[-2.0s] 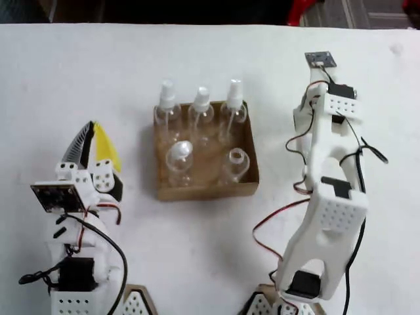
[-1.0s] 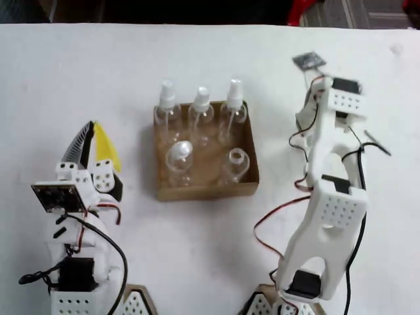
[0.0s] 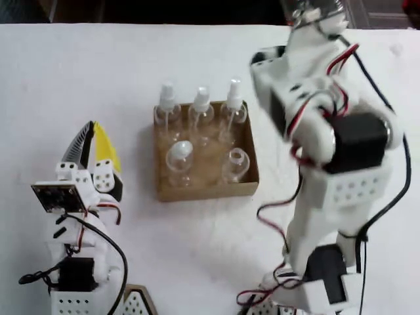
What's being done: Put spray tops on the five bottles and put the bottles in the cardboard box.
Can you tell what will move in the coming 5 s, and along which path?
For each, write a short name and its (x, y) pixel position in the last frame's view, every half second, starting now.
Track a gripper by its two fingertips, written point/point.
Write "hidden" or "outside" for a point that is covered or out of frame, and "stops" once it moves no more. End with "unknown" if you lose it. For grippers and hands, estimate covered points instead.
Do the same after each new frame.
white spray top with tube: hidden hidden (266, 112) (265, 103) (264, 91) (262, 80) (259, 89) (257, 110) (251, 128) (245, 141) (243, 143)
right gripper: (270, 58)/(283, 51) (260, 68)/(277, 62) (251, 79)/(271, 74) (251, 73)/(271, 69) (254, 63)/(272, 59) (256, 53)/(274, 50) (254, 64)/(270, 62) (252, 89)/(267, 86) (245, 109)/(260, 107) (239, 125)/(253, 122) (236, 127)/(251, 124)

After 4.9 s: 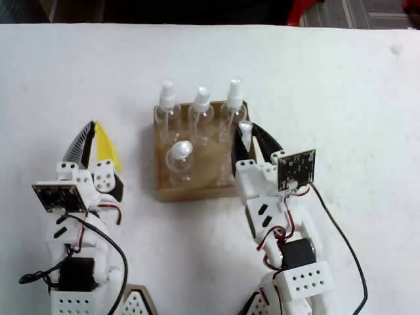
white spray top with tube: (244, 142) (237, 148) (238, 149) (238, 149) (238, 150) (238, 150) (235, 150) (232, 149) (230, 148) stops
right gripper: (238, 126)/(253, 123) (228, 133)/(243, 129) (228, 134)/(243, 130) (228, 134)/(243, 130) (230, 136)/(247, 133) (230, 136)/(248, 134) (227, 136)/(243, 132) (223, 135)/(238, 130) (219, 135)/(233, 128) stops

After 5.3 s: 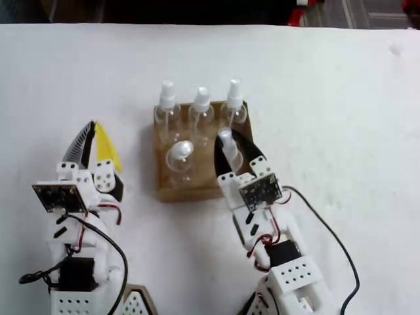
white spray top with tube: (229, 148) (238, 146) (239, 150) stops
clear plastic bottle: (229, 165) (236, 165) stops
left gripper: (92, 121)/(96, 122) (92, 121)/(96, 122) (92, 121)/(96, 122) (92, 121)/(96, 122) (92, 121)/(96, 122) (92, 121)/(96, 122) (92, 121)/(96, 122) (53, 116)/(59, 118) (79, 137)/(85, 138) (102, 158)/(107, 159) (112, 176)/(117, 177)
right gripper: (217, 136)/(232, 129) (228, 131)/(243, 127) (228, 136)/(242, 131) (235, 136)/(251, 132) (228, 143)/(264, 130) (230, 141)/(268, 128) (237, 138)/(280, 121) (312, 127)/(328, 123) (323, 164)/(332, 164) (309, 182)/(318, 181) (291, 177)/(298, 178)

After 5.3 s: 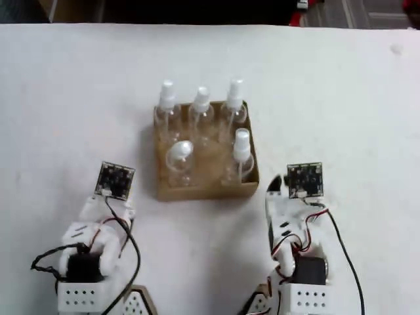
left gripper: (118, 187)/(123, 188) (118, 212)/(123, 213) stops
right gripper: (280, 175)/(286, 175) (276, 214)/(283, 215) (275, 218)/(282, 219) stops

